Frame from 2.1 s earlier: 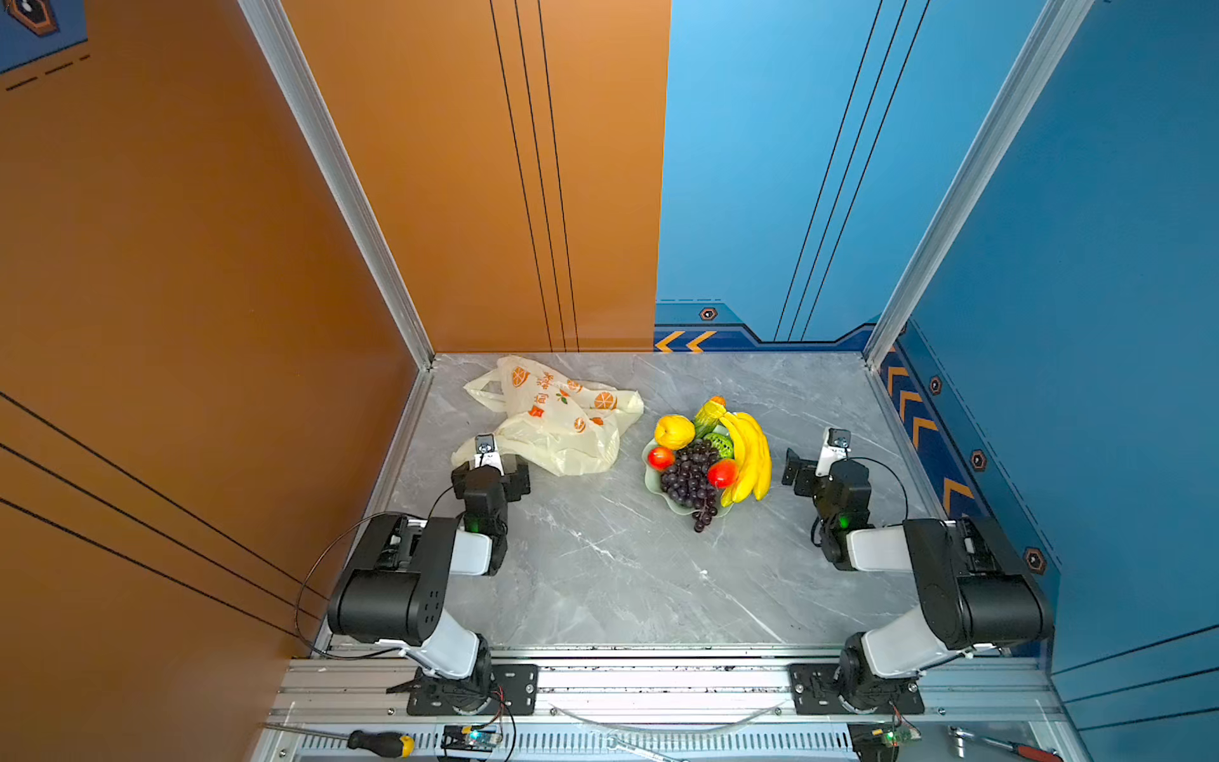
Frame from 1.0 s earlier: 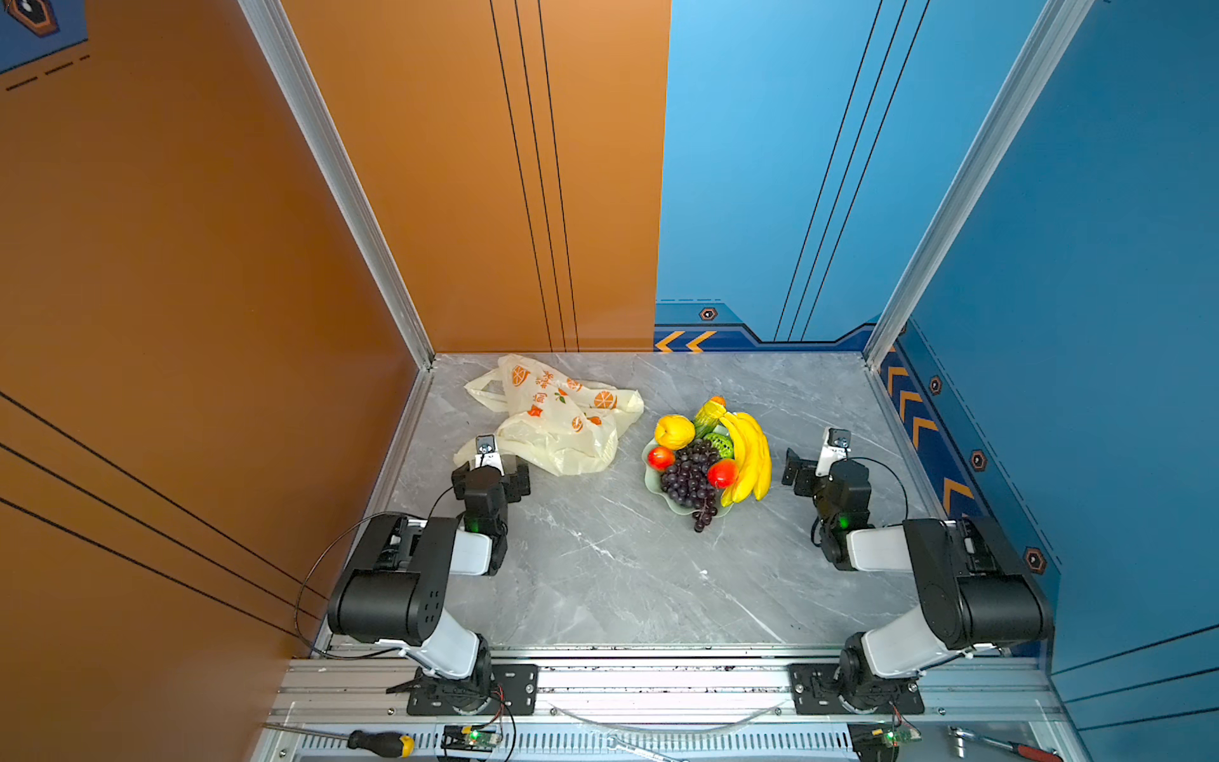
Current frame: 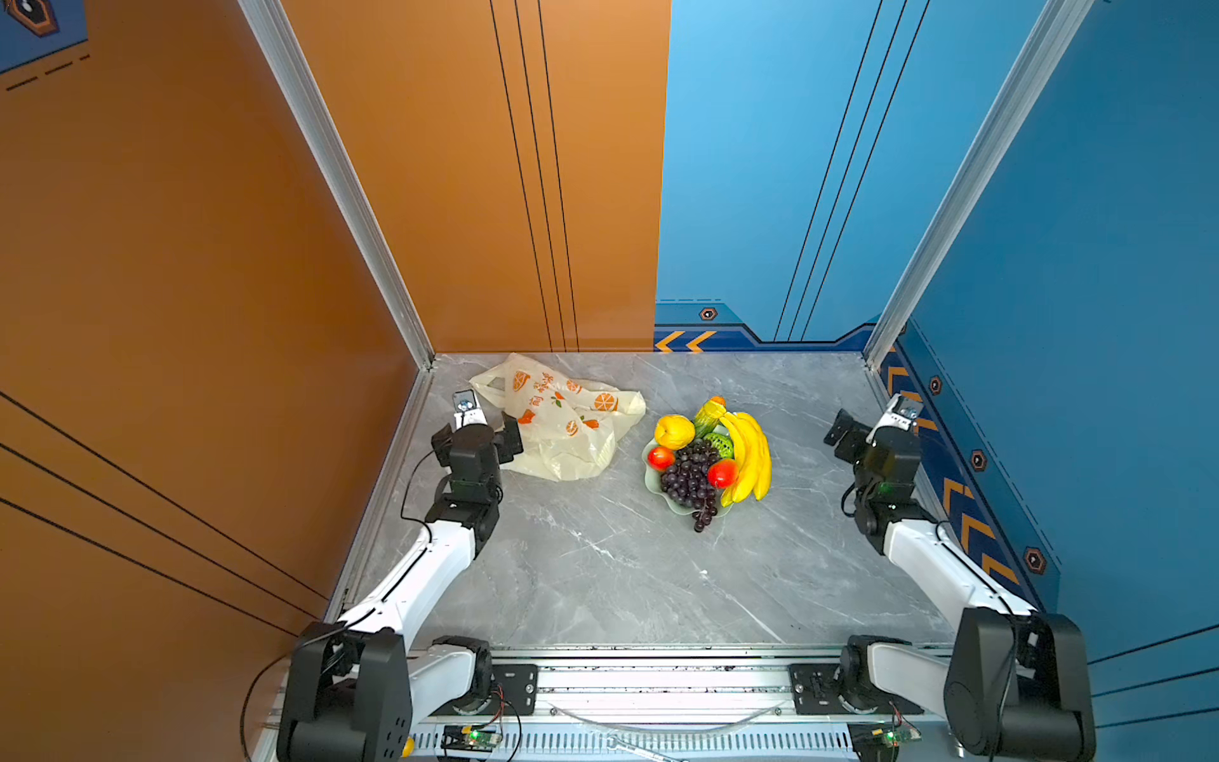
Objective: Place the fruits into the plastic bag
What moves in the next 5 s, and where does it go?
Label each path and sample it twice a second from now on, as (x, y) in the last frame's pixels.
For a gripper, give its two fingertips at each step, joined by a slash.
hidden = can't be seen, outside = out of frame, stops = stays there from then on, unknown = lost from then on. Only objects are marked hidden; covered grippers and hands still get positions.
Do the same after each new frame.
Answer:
plastic bag with orange print: (558, 419) (558, 419) (558, 419) (558, 419) (558, 419) (558, 419) (558, 417) (588, 399) (583, 427) (590, 446) (621, 495)
robot's left gripper: (451, 424)/(502, 413) (445, 437)/(494, 413) (471, 492)/(496, 449) (481, 510)/(475, 463) (478, 484)/(464, 441) (479, 475)/(471, 446) (475, 444)/(475, 443) (518, 374)/(518, 373) (531, 386)/(532, 386) (565, 404)/(566, 404) (609, 467)/(610, 468)
robot's right gripper: (844, 412)/(892, 434) (850, 364)/(896, 394) (715, 359)/(762, 370) (650, 403)/(697, 401) (648, 406)/(695, 402) (648, 401)/(695, 400) (647, 398)/(694, 397) (654, 389)/(701, 390) (665, 433)/(712, 435) (612, 516)/(653, 503) (687, 416)/(730, 409)

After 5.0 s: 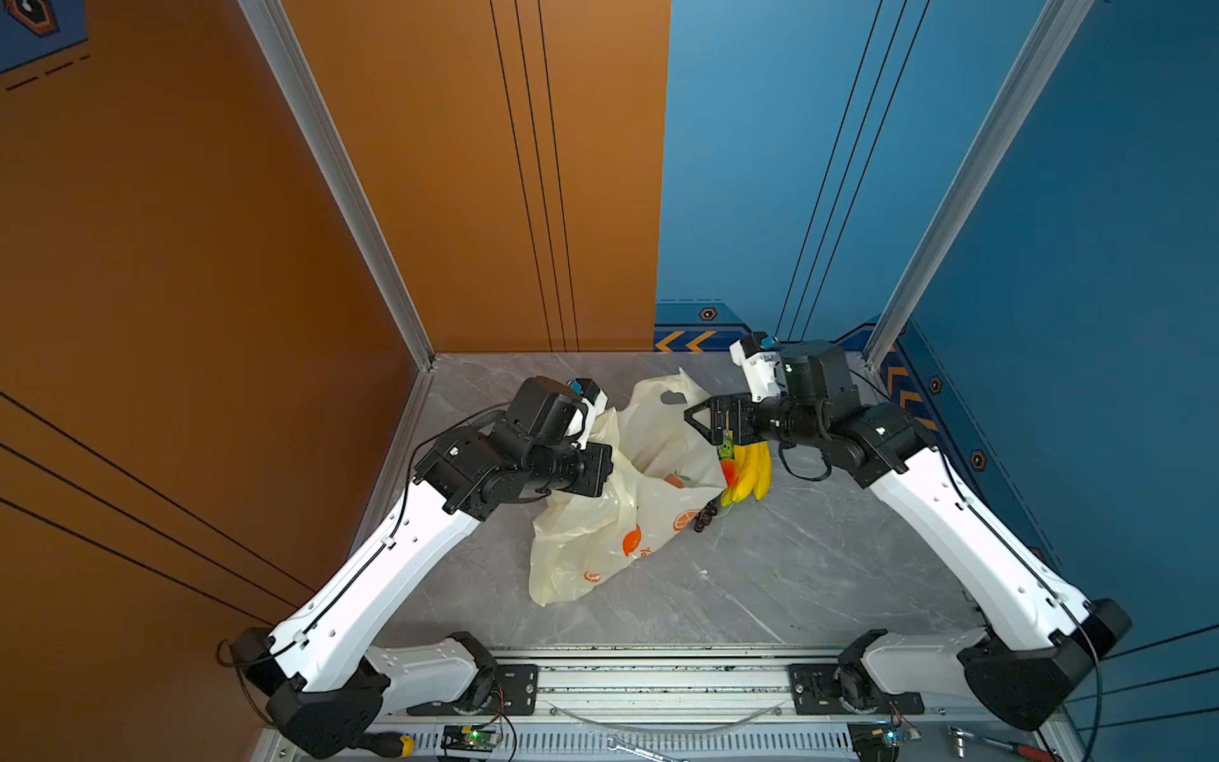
plastic bag with orange print: (621, 495) (620, 487) (619, 479) (617, 477) (614, 479) (614, 482) (615, 485) (589, 462) (549, 382) (551, 368) (569, 434)
robot's left gripper: (609, 467)/(610, 467) (595, 477)/(596, 477) (565, 465)/(574, 465) (517, 475)/(561, 450) (508, 539)/(516, 483) (557, 522)/(570, 465) (568, 488)/(575, 457) (525, 452)/(526, 452) (556, 284)/(557, 283) (545, 502)/(546, 502) (524, 459)/(525, 458)
robot's right gripper: (687, 416)/(730, 409) (680, 426)/(720, 407) (708, 410)/(709, 409) (713, 397)/(714, 397) (688, 389)/(689, 389) (679, 385)/(681, 385) (671, 392)/(673, 392) (675, 379)/(677, 379) (609, 275)/(611, 275) (658, 409)/(660, 409) (627, 378)/(628, 378)

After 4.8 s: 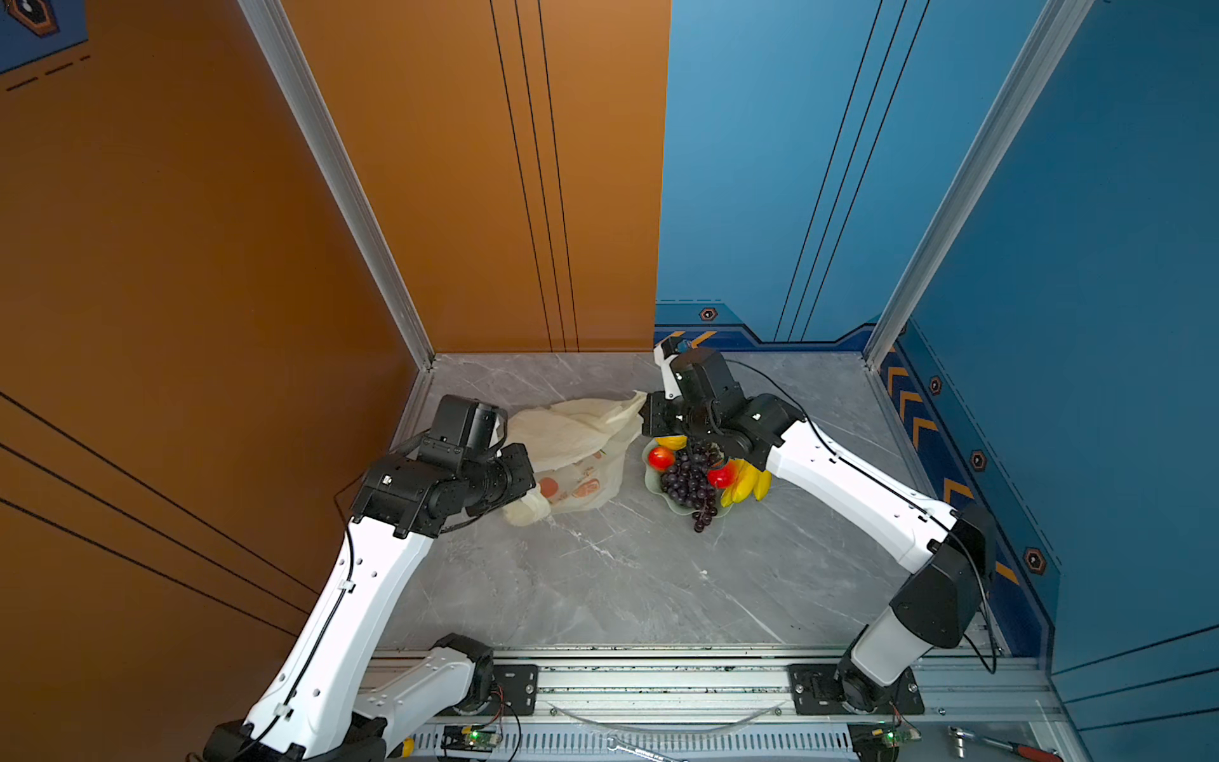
plastic bag with orange print: (570, 450) (568, 410) (574, 440) (575, 449) (526, 334) (514, 341) (570, 443) (570, 449) stops
robot's left gripper: (529, 477)/(530, 476) (505, 381)/(506, 381) (517, 415)/(518, 415) (525, 402)/(526, 402) (502, 255)/(502, 255) (543, 448)/(544, 448) (538, 491)/(538, 490) (532, 491)/(532, 490) (538, 486)/(539, 486) stops
robot's right gripper: (640, 408)/(641, 408) (622, 320)/(624, 319) (643, 360)/(645, 359) (641, 326)/(643, 326) (580, 244)/(581, 244) (628, 352)/(630, 352) (639, 414)/(640, 414) (654, 420)/(679, 420) (666, 436)/(692, 433) (585, 502)/(591, 501) (570, 496)/(571, 496)

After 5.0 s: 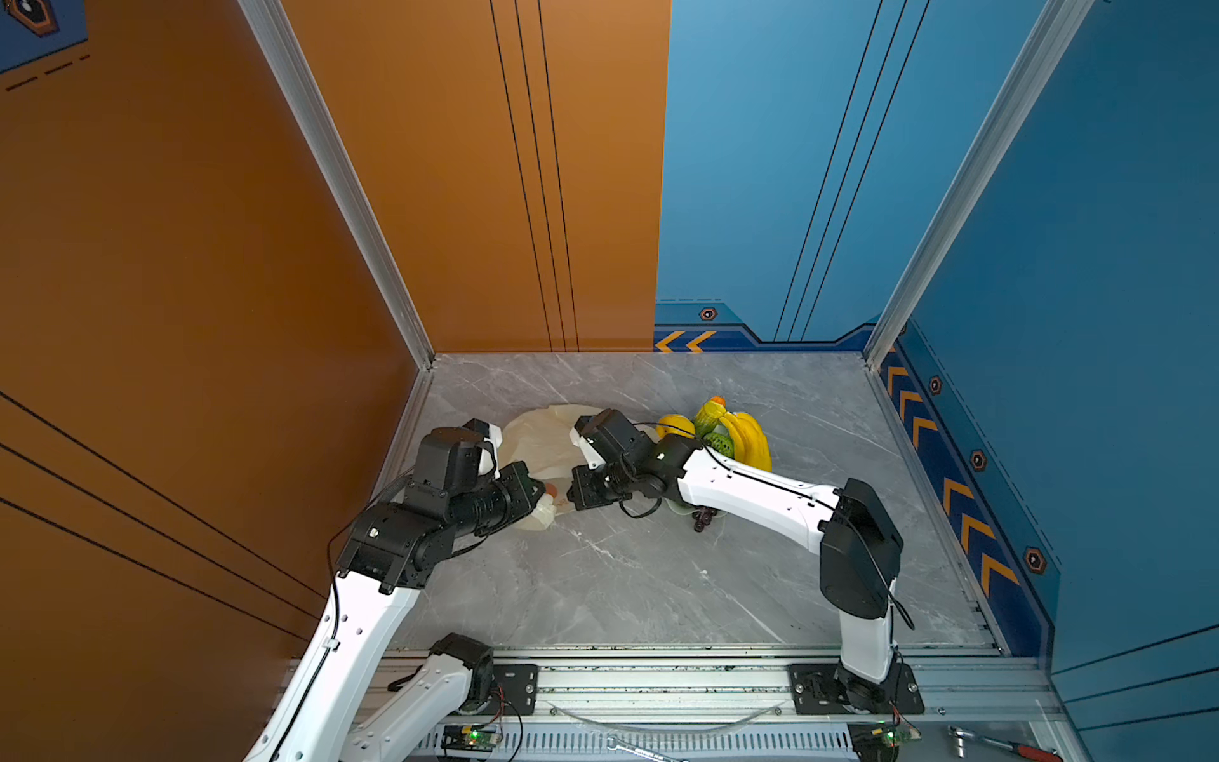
plastic bag with orange print: (564, 457) (566, 455) (566, 451) (562, 442) (568, 447) (583, 468) (578, 479) (584, 462) (587, 445) stops
robot's left gripper: (543, 488)/(544, 488) (568, 482)/(568, 481) (564, 463)/(564, 463) (566, 460)/(567, 460) (573, 462)/(573, 462) (568, 461)/(568, 461) (573, 455)/(573, 454) (578, 468)/(578, 467) stops
robot's right gripper: (570, 497)/(571, 496) (553, 416)/(554, 416) (553, 468)/(555, 468) (547, 442)/(548, 442) (545, 433)/(546, 434) (591, 510)/(605, 506) (571, 540)/(588, 495) (555, 445)/(582, 400) (603, 386)/(639, 373) (722, 363)/(767, 370) (750, 398)/(799, 401)

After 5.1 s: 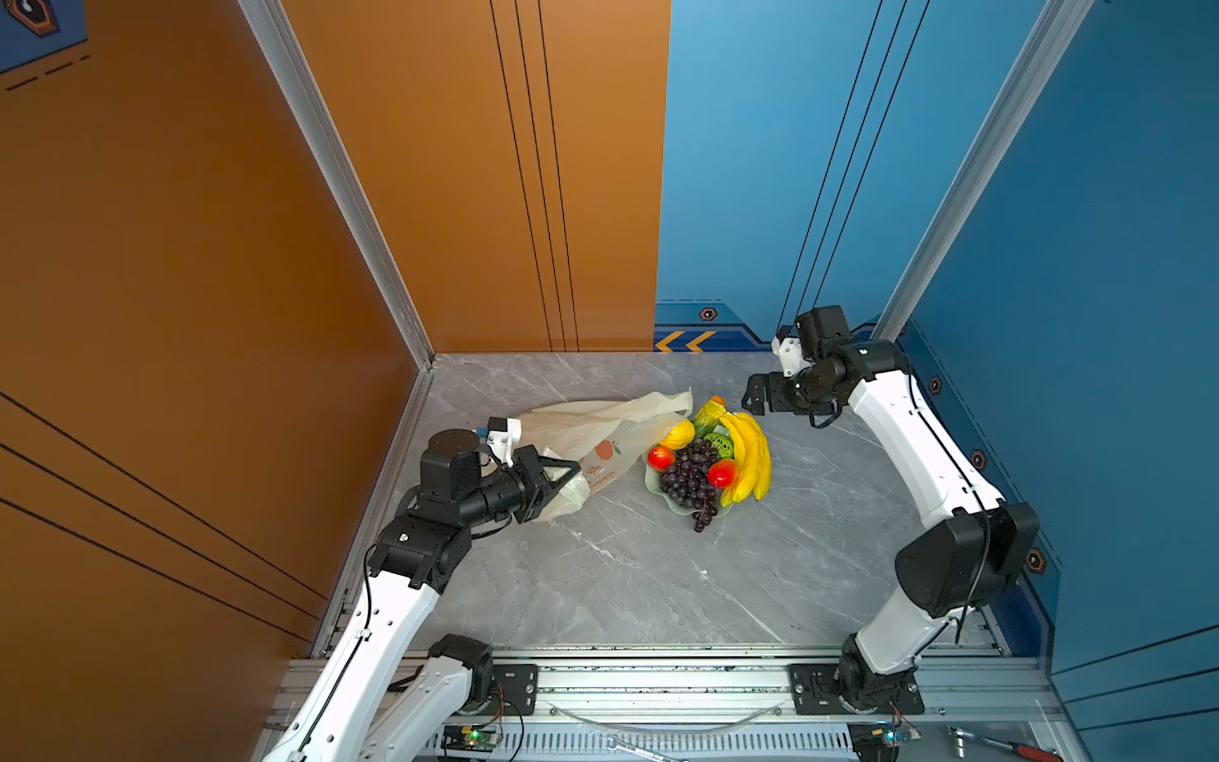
bunch of bananas: (747, 455) (747, 455) (747, 455) (747, 456) (747, 457) (740, 455) (732, 452) (731, 451) (735, 450) (726, 448) (692, 448)
red apple: (722, 472) (722, 472) (722, 472) (721, 472) (720, 471) (711, 461) (698, 449) (680, 444) stops
robot's right gripper: (745, 404)/(793, 405) (712, 409)/(741, 399) (706, 405)/(731, 396) (705, 409)/(725, 402) (705, 413)/(720, 408) (713, 409)/(715, 408) (719, 391)/(721, 390) (727, 389)/(729, 388) (735, 385)/(736, 384) (726, 378)/(728, 377) (670, 354)/(672, 353)

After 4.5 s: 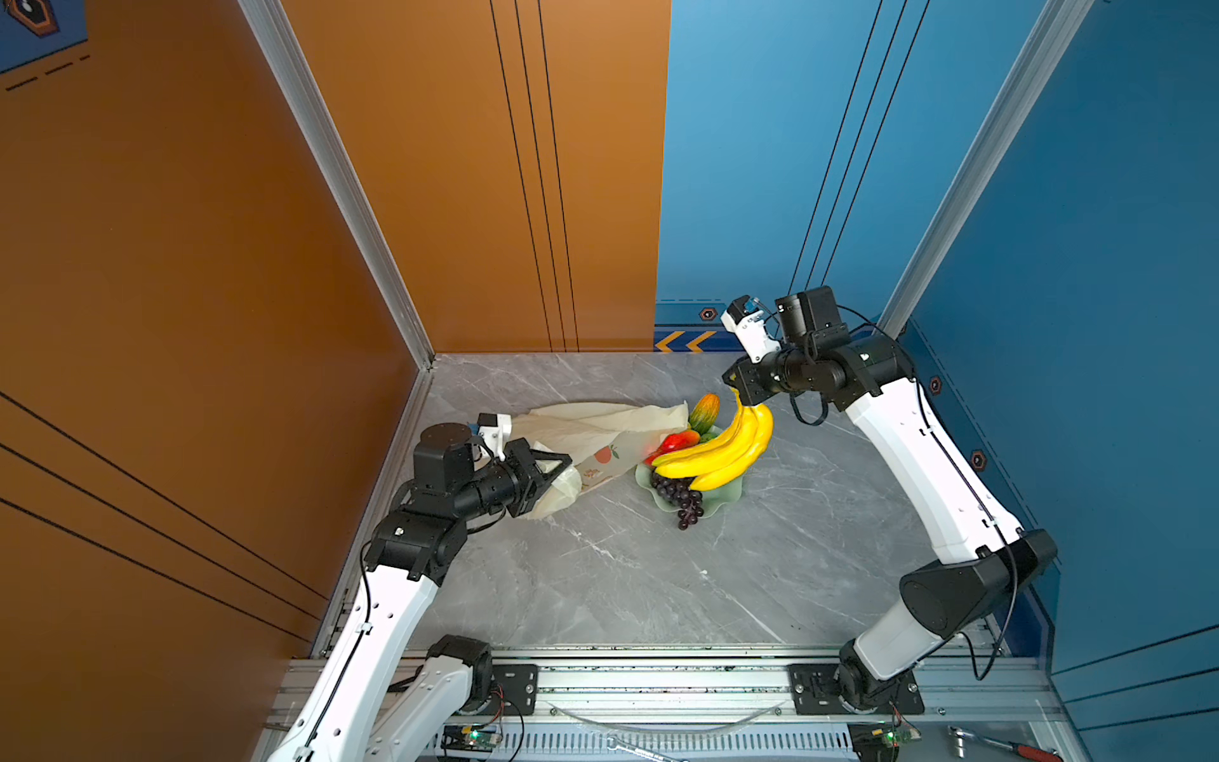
plastic bag with orange print: (585, 448) (582, 451) (578, 454) (575, 457) (573, 459) (570, 461) (571, 462) (570, 463) stops
bunch of bananas: (726, 448) (692, 448) (658, 448) (625, 448) (620, 459) (614, 470) (624, 452) (622, 457) (603, 461) (597, 470) (585, 471)
robot's right gripper: (726, 378)/(728, 377) (670, 354)/(673, 353) (637, 361)/(639, 359) (611, 374)/(612, 372) (608, 386)/(610, 384) (587, 400)/(589, 398) (639, 353)/(641, 352) (608, 388)/(610, 386) (601, 387)/(603, 386) (602, 429)/(604, 429) (598, 424)/(600, 424)

